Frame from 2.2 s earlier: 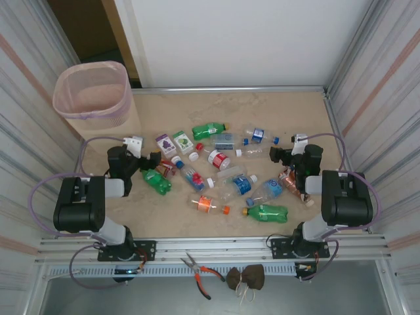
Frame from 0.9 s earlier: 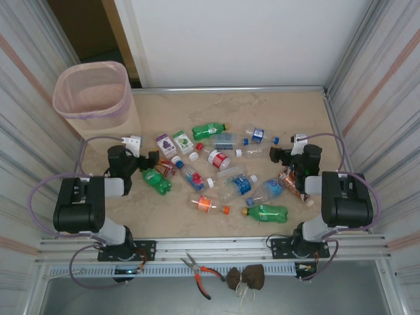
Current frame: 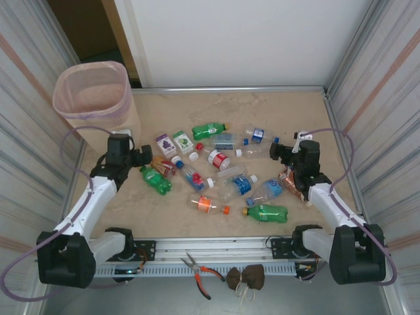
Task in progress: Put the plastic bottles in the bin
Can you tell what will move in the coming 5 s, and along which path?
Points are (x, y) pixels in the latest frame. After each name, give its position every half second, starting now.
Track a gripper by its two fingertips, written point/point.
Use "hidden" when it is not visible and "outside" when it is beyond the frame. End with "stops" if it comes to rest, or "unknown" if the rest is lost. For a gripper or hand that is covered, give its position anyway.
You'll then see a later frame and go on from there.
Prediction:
green soda bottle: (156, 181) (156, 181) (156, 181) (156, 181) (155, 182) (150, 177) (134, 156) (110, 114) (101, 89) (106, 95) (108, 102)
robot's left gripper: (122, 154)/(146, 150) (129, 169)/(149, 159) (134, 170)/(148, 160) (136, 169)/(145, 159) (141, 171)/(147, 164) (139, 169)/(143, 164) (120, 143)/(126, 139) (88, 87)/(96, 84) (79, 49)/(88, 48) (98, 73)/(106, 72) (115, 106)/(122, 105)
robot's right gripper: (276, 144)/(298, 148) (270, 146)/(291, 151) (265, 150)/(286, 154) (263, 150)/(283, 154) (261, 151)/(280, 155) (260, 150)/(280, 155) (261, 148)/(281, 153) (261, 145)/(282, 150) (261, 139)/(282, 143) (260, 140)/(281, 144) (260, 143)/(281, 148)

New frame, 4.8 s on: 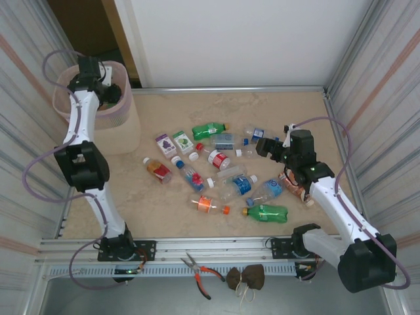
bin with pink liner: (98, 107) (102, 117) (104, 131) (90, 145) (88, 146) (88, 146) (88, 146) (88, 145) (86, 140) (87, 137) (86, 136)
robot's left gripper: (111, 96)/(117, 95) (119, 121)/(126, 120) (118, 137)/(124, 136) (100, 155)/(107, 153) (96, 152)/(106, 148) (95, 129)/(107, 124) (113, 113)/(127, 111) (138, 132)/(152, 134) (129, 133)/(142, 134) (139, 136)/(151, 134) (152, 164)/(162, 156)
robot's right gripper: (260, 143)/(281, 147) (261, 145)/(282, 149) (261, 149)/(282, 154) (261, 149)/(281, 154) (260, 149)/(280, 153) (261, 150)/(281, 155) (262, 151)/(283, 156) (262, 151)/(283, 156) stops

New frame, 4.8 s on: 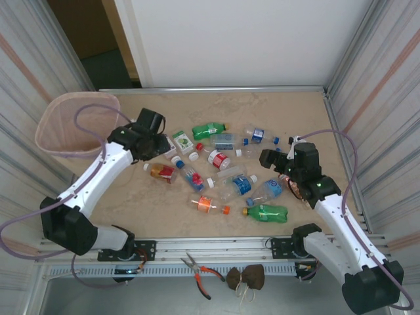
amber and red tea bottle: (161, 172) (161, 172) (162, 173) (163, 173) (161, 169) hidden (158, 104) hidden hidden hidden hidden
robot's left gripper: (152, 151)/(164, 146) (155, 170)/(167, 160) (161, 181)/(171, 169) (163, 183)/(174, 171) (164, 180)/(173, 170) (165, 154)/(175, 145) (160, 121)/(174, 119) (105, 109)/(122, 110) (73, 131)/(90, 130) (80, 150)/(95, 148) (89, 156)/(105, 153)

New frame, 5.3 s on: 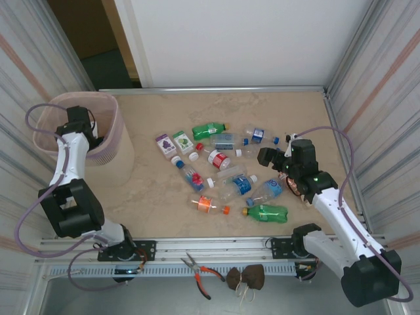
robot's left gripper: (90, 155)/(109, 151) (87, 148)/(106, 143) (83, 120)/(102, 116) (113, 100)/(133, 100) (147, 113)/(163, 114) (154, 134)/(169, 130) (156, 147)/(170, 140) (158, 149)/(172, 141) stops

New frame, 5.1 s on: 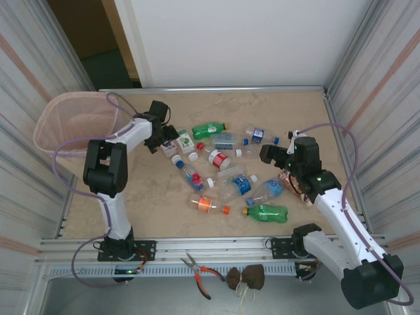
purple grape label bottle: (167, 146) (167, 147) (166, 148) (165, 144) (162, 127) (144, 104) hidden hidden hidden hidden hidden
robot's left gripper: (159, 148)/(174, 139) (159, 150)/(174, 141) (160, 153)/(174, 145) (160, 148)/(172, 141) (158, 130)/(171, 124) (142, 105)/(157, 97) (83, 99)/(97, 87) (76, 121)/(84, 106) (94, 134)/(96, 118) (106, 142)/(107, 128) (109, 148)/(111, 132)

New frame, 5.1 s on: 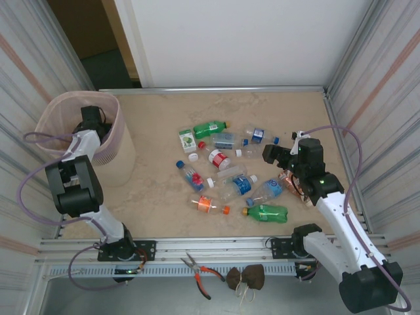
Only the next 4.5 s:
robot's left gripper: (110, 150)/(111, 132) (107, 142)/(108, 122) (99, 131)/(101, 110) (100, 110)/(107, 91) (129, 95)/(146, 82) (162, 108)/(180, 101) (176, 131)/(192, 127) (178, 142)/(195, 139) (180, 143)/(197, 139) (179, 146)/(195, 142)

